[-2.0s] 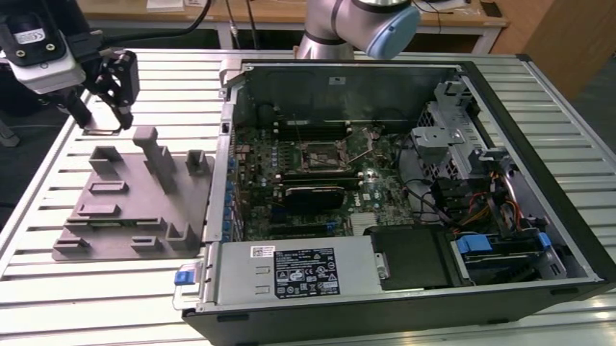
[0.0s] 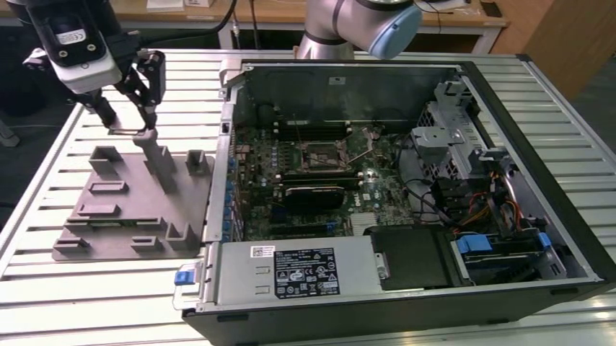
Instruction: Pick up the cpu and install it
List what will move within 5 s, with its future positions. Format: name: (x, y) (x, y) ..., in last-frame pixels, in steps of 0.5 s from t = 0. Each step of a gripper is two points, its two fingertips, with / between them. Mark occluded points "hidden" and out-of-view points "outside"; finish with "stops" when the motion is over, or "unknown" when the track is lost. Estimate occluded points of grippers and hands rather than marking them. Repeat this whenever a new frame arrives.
silver square CPU: (129, 120) (129, 118) (128, 115) (128, 113) (128, 111) (138, 111) (155, 111) (170, 111) (184, 111) (194, 110) (205, 110)
gripper: (156, 132)/(122, 132) (156, 131)/(122, 130) (154, 126)/(120, 125) (153, 123)/(119, 123) (155, 123)/(120, 123) (165, 123)/(131, 123) (180, 123)/(145, 122) (197, 123)/(163, 122) (209, 123)/(175, 122) (219, 123)/(185, 122) (227, 122)/(194, 122)

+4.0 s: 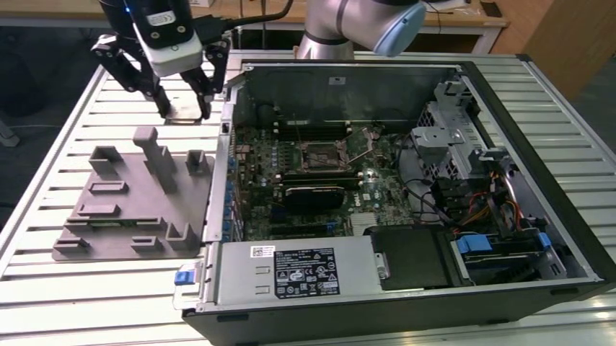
silver square CPU: (184, 111) (194, 110) (205, 110) (216, 110) (227, 110) (239, 110) (250, 110) (262, 110) (275, 110) (288, 110) (302, 110)
gripper: (209, 123)/(175, 122) (219, 123)/(185, 122) (227, 122)/(194, 122) (238, 122)/(204, 122) (249, 122)/(216, 122) (258, 122)/(225, 121) (269, 122)/(235, 121) (281, 122)/(248, 121) (294, 122)/(261, 121) (305, 121)/(273, 120) (318, 121)/(285, 120)

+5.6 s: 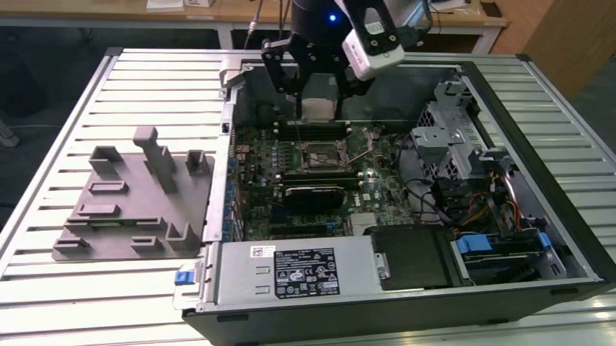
silver square CPU: (318, 111) (321, 114) (324, 117) (327, 120) (327, 123) (327, 125) (326, 127) stops
gripper: (333, 123)/(302, 122) (340, 127)/(310, 126) (342, 130)/(312, 128) (341, 131)/(312, 130) (340, 133)/(311, 132) (339, 136)/(311, 135) (339, 138)/(311, 137) stops

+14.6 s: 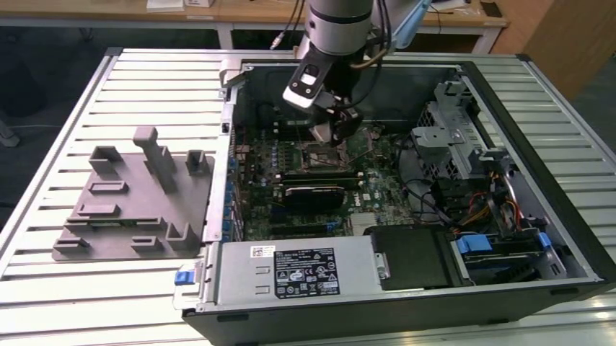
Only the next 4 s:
gripper: (333, 149)/(322, 132) (333, 150)/(323, 133) (332, 151)/(324, 133) (331, 152)/(325, 133) (329, 153)/(326, 134) (328, 155)/(327, 136) (328, 158)/(326, 140) stops

